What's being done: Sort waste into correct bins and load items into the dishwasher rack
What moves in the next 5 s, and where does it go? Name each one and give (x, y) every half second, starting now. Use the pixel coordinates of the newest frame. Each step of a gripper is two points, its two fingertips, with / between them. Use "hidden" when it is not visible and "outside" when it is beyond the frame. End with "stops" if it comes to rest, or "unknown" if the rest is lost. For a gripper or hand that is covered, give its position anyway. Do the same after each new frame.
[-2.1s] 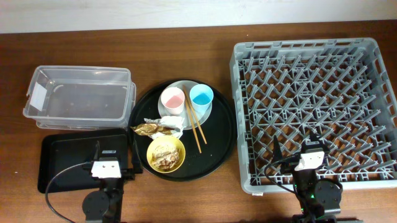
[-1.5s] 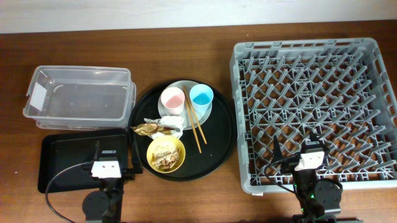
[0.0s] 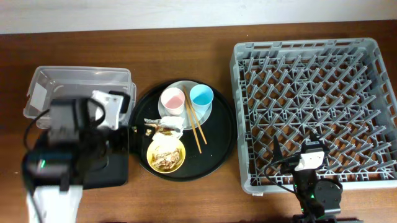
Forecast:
gold foil wrapper: (152, 129) (154, 129) (155, 131) (138, 107) (115, 105) (93, 104) (71, 103) stops
crumpled white napkin: (166, 127) (166, 127) (166, 127) (166, 127) (166, 127) (166, 127) (166, 127) (166, 128) (144, 102) (117, 83) (104, 102)
robot's left gripper: (120, 124)/(152, 130) (133, 133)/(145, 118) (146, 130)/(151, 123) (120, 97)/(120, 97) (63, 90)/(76, 69) (155, 131)/(181, 143) (153, 127)/(175, 133) (155, 127)/(173, 132) (166, 126)/(166, 126) (102, 87)/(116, 86) (157, 140)/(173, 141)

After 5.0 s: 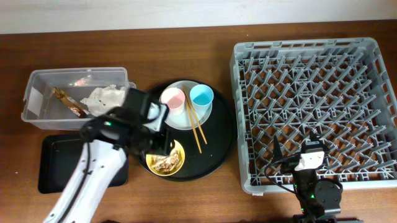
yellow bowl: (165, 157) (165, 157) (130, 148) (97, 141) (79, 143) (96, 146) (96, 146) (96, 146) (96, 149) (93, 152) (88, 157)
robot's left gripper: (157, 140)/(173, 141) (183, 156)/(189, 157) (184, 157)/(184, 157) (102, 125)/(102, 125) (79, 137)/(79, 137) (85, 140)/(85, 140) (115, 133)/(120, 129) (100, 139)/(106, 134) (105, 134)/(110, 131) (109, 139)/(111, 138) (98, 147)/(104, 143)

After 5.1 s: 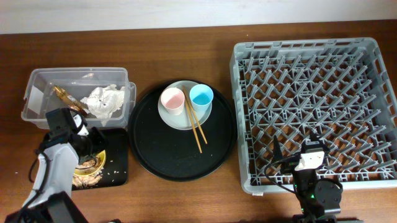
yellow bowl: (87, 157) (89, 145) (74, 139) (96, 139) (139, 142) (171, 144) stops
robot's left gripper: (98, 146)/(103, 142) (102, 137)/(102, 136) (73, 128)/(73, 128) (69, 134)/(69, 134) (172, 136)/(172, 136) (179, 140)/(193, 141) (55, 101)/(87, 81) (29, 112)/(60, 89) stops
robot's right gripper: (275, 138)/(309, 133) (275, 138)/(309, 133) (276, 138)/(309, 133) (276, 138)/(309, 133) (275, 138)/(309, 133) (276, 138)/(309, 133) (276, 138)/(309, 133) (275, 138)/(309, 133) (276, 121)/(311, 116) (203, 143)/(214, 137) (200, 138)/(207, 134)

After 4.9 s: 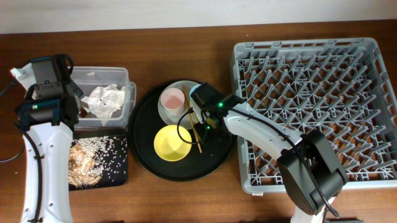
yellow bowl: (173, 143) (173, 143) (173, 143) (173, 143) (173, 143) (173, 143) (172, 144) (172, 144) (172, 144) (182, 138) (261, 95)
wooden chopstick: (195, 115) (227, 98) (258, 88) (244, 111) stops
wooden chopstick: (192, 124) (190, 125) (188, 127) (188, 127) (188, 127) (188, 127) hidden (251, 112) (249, 113) stops
pink cup: (173, 101) (170, 103) (167, 105) (167, 105) (167, 105) (167, 105) (164, 109) (160, 115) stops
robot's right gripper: (200, 138)/(208, 134) (206, 140)/(206, 139) (260, 124)/(260, 124) (253, 138)/(259, 138) (195, 150)/(202, 147) (195, 153)/(201, 150) (209, 137)/(210, 137) (255, 130)/(262, 130) (161, 165)/(170, 153) (168, 162)/(168, 162) (255, 99)/(256, 99)

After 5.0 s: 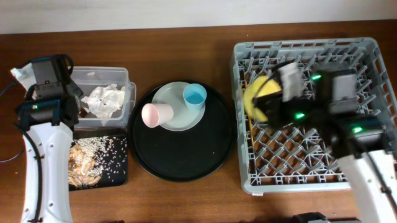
yellow bowl: (261, 99) (254, 68) (250, 76) (259, 85) (259, 85) (259, 85) hidden (259, 85) hidden hidden (259, 85)
blue cup: (195, 97) (195, 97) (195, 97) (195, 97) (195, 97) (195, 97) (195, 97) hidden hidden (241, 104) (248, 106)
robot's right gripper: (249, 104)/(249, 104) (265, 52)/(265, 52) (261, 62)/(261, 62) (314, 51)/(310, 55) (315, 47)/(313, 56) (213, 87)/(232, 79) (207, 116)/(220, 110) (183, 108)/(191, 101) (192, 103)/(192, 103) (238, 117)/(238, 117) (257, 115)/(257, 115)

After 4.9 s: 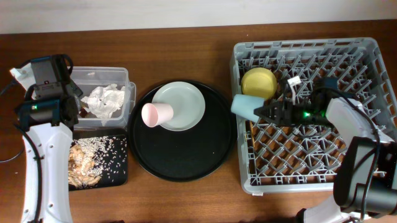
blue cup: (247, 107) (248, 102) (259, 119) (259, 119) (259, 119) (259, 119) (259, 119) (259, 119) (259, 119) hidden (259, 119)
pink cup: (157, 115) (157, 115) (157, 115) hidden hidden hidden hidden hidden hidden (232, 141) (233, 156)
robot's right gripper: (255, 112)/(255, 112) (250, 115)/(250, 115) (277, 112)/(282, 112) (158, 134)/(168, 122) (140, 131)/(148, 119) (158, 106)/(173, 91) (147, 112)/(152, 106) (150, 109)/(157, 101) (162, 112)/(162, 112) (234, 150)/(235, 150) (243, 148)/(243, 148)

